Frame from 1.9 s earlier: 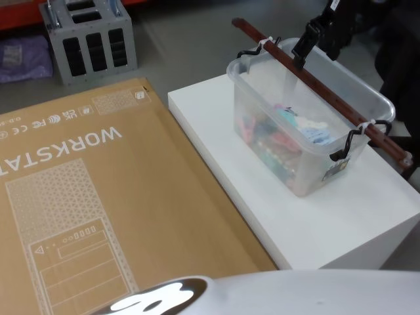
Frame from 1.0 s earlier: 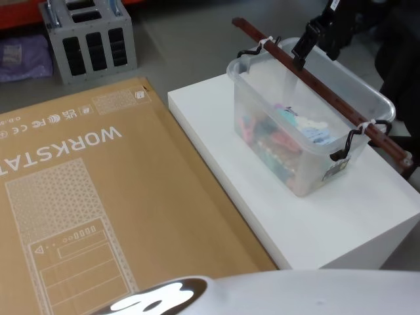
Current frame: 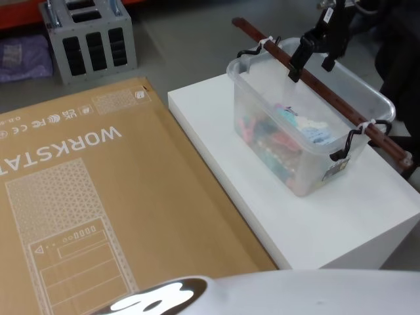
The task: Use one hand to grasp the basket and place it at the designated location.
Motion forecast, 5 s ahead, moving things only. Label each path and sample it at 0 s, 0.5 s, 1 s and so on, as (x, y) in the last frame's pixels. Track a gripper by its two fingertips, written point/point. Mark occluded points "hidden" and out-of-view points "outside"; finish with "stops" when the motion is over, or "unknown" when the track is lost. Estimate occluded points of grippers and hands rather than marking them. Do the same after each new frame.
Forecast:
clear plastic basket with wooden handle: (308, 113) (308, 113) (308, 110) (312, 110) (313, 111) (313, 112) (312, 106) (308, 91) (291, 75) (271, 68) (256, 81)
black two-finger gripper: (294, 80)/(327, 70) (291, 89)/(324, 79) (293, 91)/(325, 80) (299, 91)/(327, 81) (307, 86)/(322, 81) (310, 85)/(320, 81) (310, 77)/(320, 73) (307, 61)/(317, 57) (293, 45)/(301, 40) (274, 39)/(281, 33) (262, 52)/(267, 45)

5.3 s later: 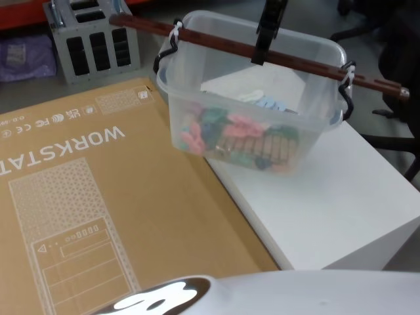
clear plastic basket with wooden handle: (249, 93) (237, 112) (224, 134) (204, 157) (179, 181) (156, 201) (144, 211) (145, 215) (148, 218) stops
black two-finger gripper: (257, 64)/(261, 56) (244, 84)/(246, 76) (231, 107)/(231, 97) (214, 133)/(211, 123) (190, 157)/(185, 145) (169, 178)/(161, 165) (155, 192)/(148, 177) (155, 198)/(148, 183) (158, 202)/(151, 188) (161, 206)/(154, 192) (163, 212)/(147, 184)

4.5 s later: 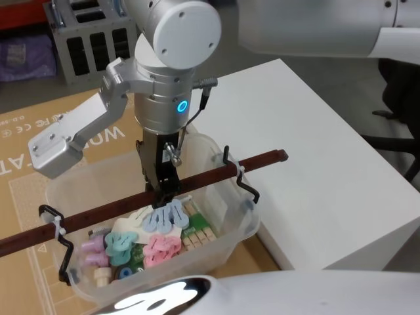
black two-finger gripper: (161, 206)/(154, 192) (163, 212)/(147, 184) (165, 213)/(143, 173) (167, 191)/(147, 150) (169, 182)/(149, 140) (167, 182)/(147, 138) (165, 190)/(145, 147) (164, 202)/(144, 160) (163, 211)/(143, 169) (162, 214)/(142, 173) (161, 217)/(141, 176)

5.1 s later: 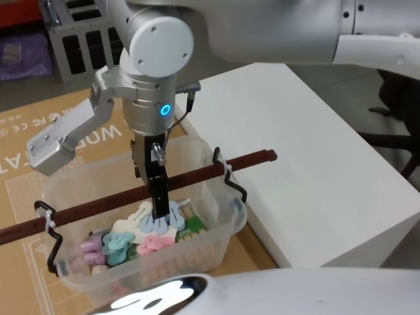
clear plastic basket with wooden handle: (146, 220) (146, 221) (145, 221) (144, 219) (145, 216) (146, 201) (152, 175) (158, 148) (168, 120) (185, 92) (211, 72)
black two-finger gripper: (161, 217)/(141, 177) (158, 213)/(143, 184) (154, 208)/(145, 188) (151, 203)/(146, 190) (152, 198)/(148, 184) (154, 182)/(150, 169) (160, 153)/(158, 141) (167, 125)/(167, 113) (178, 97)/(180, 86) (197, 70)/(200, 60) (220, 49)/(225, 40)

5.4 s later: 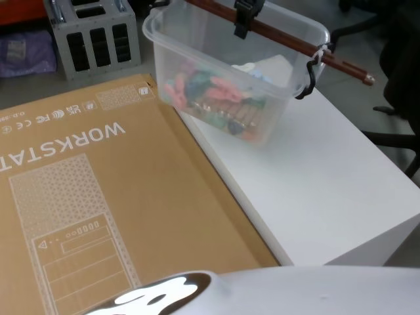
clear plastic basket with wooden handle: (233, 60) (257, 61) (281, 61) (299, 68) (308, 83) (302, 84) (298, 90) (300, 97) (301, 99) stops
black two-finger gripper: (240, 37)/(246, 30) (262, 37)/(269, 30) (284, 36)/(293, 30) (300, 42)/(309, 37) (306, 58)/(316, 54) (301, 61)/(311, 56) (297, 66)/(307, 62) (298, 74)/(308, 70) (299, 78)/(309, 74) (300, 80)/(310, 76) (299, 83)/(314, 76)

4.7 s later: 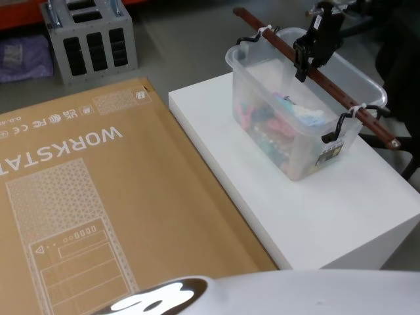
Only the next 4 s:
black two-finger gripper: (301, 81)/(310, 76) (297, 84)/(317, 76) (292, 84)/(320, 74) (289, 72)/(321, 64) (292, 52)/(325, 44) (293, 43)/(326, 36) stops

